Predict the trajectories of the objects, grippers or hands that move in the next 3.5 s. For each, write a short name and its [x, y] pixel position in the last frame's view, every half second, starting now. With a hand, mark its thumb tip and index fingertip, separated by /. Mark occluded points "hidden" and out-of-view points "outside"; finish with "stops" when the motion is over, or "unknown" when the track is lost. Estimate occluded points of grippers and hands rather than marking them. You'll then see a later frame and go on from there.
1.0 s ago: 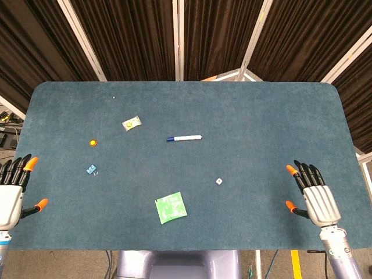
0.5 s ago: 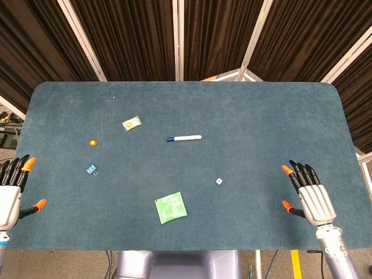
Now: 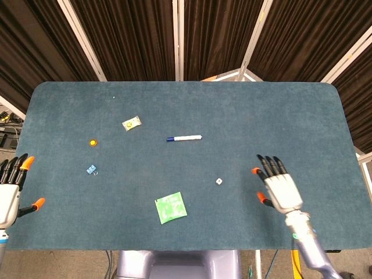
small white die: [219, 181] [219, 181] [219, 181] [219, 181] [219, 182] [218, 181] [215, 177] [216, 170]
right robot hand: [259, 194]/[253, 170] [230, 191]/[222, 169] [224, 190]/[216, 172] [225, 189]/[219, 177] [222, 187]/[218, 177] [219, 185]/[216, 178] [217, 180]/[214, 172] [223, 171]/[217, 154]

